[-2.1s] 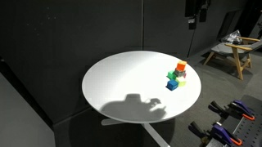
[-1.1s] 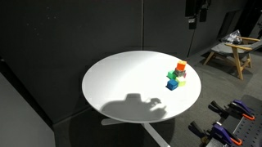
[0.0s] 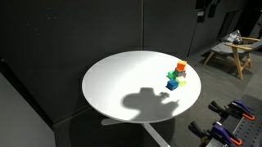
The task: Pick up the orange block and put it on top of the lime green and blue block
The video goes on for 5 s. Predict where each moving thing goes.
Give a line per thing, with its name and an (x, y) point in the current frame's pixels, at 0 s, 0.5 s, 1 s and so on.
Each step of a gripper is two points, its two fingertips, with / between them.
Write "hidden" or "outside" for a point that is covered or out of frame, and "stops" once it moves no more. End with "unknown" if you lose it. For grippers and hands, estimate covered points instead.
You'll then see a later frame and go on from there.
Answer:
gripper: (212, 18)/(202, 23) (215, 19)/(206, 22) (218, 27)/(210, 30) (214, 37)/(207, 40) (205, 40)/(198, 41) (196, 41)/(188, 43) (192, 46)/(185, 48) (190, 48)/(183, 51) (188, 50)/(181, 53) stops

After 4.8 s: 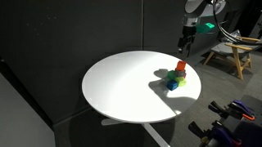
orange block: (181, 66) (181, 66) (181, 66) (181, 66) (181, 66) (181, 66) (181, 65) (181, 65) (182, 63) (183, 60) (184, 57)
gripper: (188, 50)/(181, 53) (187, 50)/(180, 54) (186, 52)/(180, 55) (187, 56)/(180, 59) (185, 59)/(180, 63) (185, 61)/(180, 65) (183, 63)/(180, 67) (183, 63)/(181, 66) (186, 59)/(183, 61) (188, 54)/(185, 56) (187, 55)/(183, 57)

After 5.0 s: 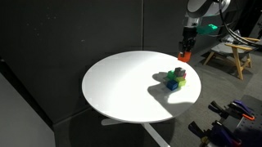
orange block: (184, 57) (182, 61) (180, 65) (179, 68) (178, 72) (178, 75) (179, 76) stops
gripper: (187, 55)/(183, 57) (185, 59)/(180, 61) (183, 63)/(179, 65) (182, 66)/(177, 69) (181, 70)/(177, 72) (181, 73)/(177, 75) (181, 74)/(177, 76) (181, 75)/(177, 77) (180, 75)/(176, 77) (182, 73)/(175, 77) (182, 71)/(175, 76)

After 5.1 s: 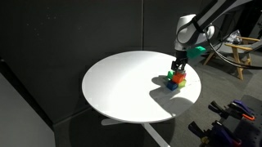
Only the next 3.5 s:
gripper: (183, 70)/(175, 74) (186, 60)/(178, 64) (194, 48)/(185, 52) (208, 41)/(200, 44) (225, 36)/(217, 39) (233, 31)/(224, 34) (237, 31)/(229, 33) (237, 31)/(229, 33)

